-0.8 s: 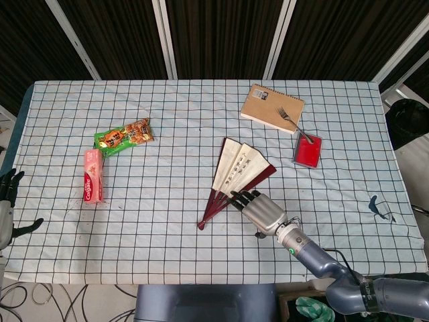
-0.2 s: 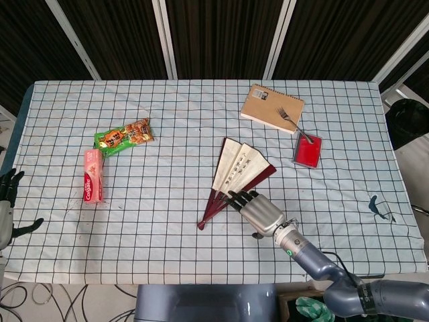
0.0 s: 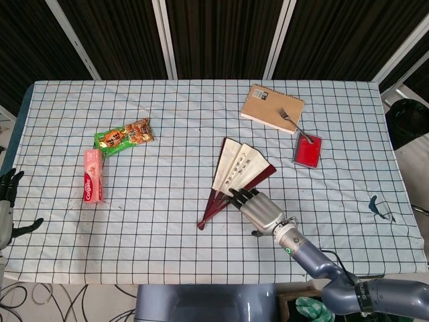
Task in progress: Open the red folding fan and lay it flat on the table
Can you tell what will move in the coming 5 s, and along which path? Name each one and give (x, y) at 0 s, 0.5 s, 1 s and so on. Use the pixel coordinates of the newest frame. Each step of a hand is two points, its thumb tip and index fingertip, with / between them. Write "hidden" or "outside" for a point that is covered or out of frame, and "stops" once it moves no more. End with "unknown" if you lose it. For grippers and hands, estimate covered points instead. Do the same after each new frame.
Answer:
red folding fan with calligraphy: (237, 176) (237, 176) (237, 176) (237, 176) (237, 177) (239, 182) (239, 178) (229, 171) (208, 167) (197, 153) (181, 156)
left robot hand: (42, 220)/(23, 173) (40, 219)/(20, 172) (40, 219)/(19, 172) (40, 219)/(19, 172) (39, 218)/(18, 172) (39, 218)/(18, 172) (42, 219)/(21, 171) (57, 199)/(39, 149) (86, 184)/(80, 142) (119, 181)/(117, 150) (149, 176)/(143, 148)
right robot hand: (253, 233)/(224, 196) (245, 218)/(222, 184) (236, 211)/(225, 195) (235, 210)/(226, 197) (235, 211)/(227, 199) (231, 209)/(228, 204) (229, 201)/(225, 195) (218, 178)/(214, 173) (206, 159)/(204, 154) (192, 148)/(189, 142) (179, 146)/(176, 141)

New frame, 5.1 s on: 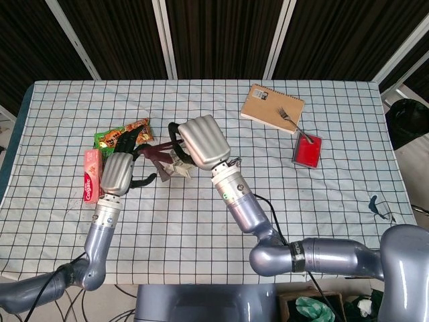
red folding fan with calligraphy: (177, 157) (177, 157) (175, 156) (173, 152) (190, 146) (219, 136) (231, 137) (237, 147) (228, 160) (222, 169) (222, 176)
left robot hand: (156, 175)/(148, 147) (160, 178)/(154, 152) (167, 177)/(162, 152) (162, 168)/(158, 152) (145, 158)/(144, 152) (139, 151)/(141, 145) (142, 152)/(143, 146) (147, 160)/(148, 156) (146, 176)/(149, 164) (144, 187)/(148, 173) (141, 198)/(143, 170)
right robot hand: (176, 146)/(174, 141) (173, 147)/(170, 141) (169, 148)/(167, 142) (178, 146)/(176, 140) (212, 136)/(210, 129) (261, 126)/(260, 120) (278, 130)/(277, 124) (288, 145)/(288, 140) (293, 176)/(290, 143) (298, 197)/(294, 149) (302, 204)/(298, 157)

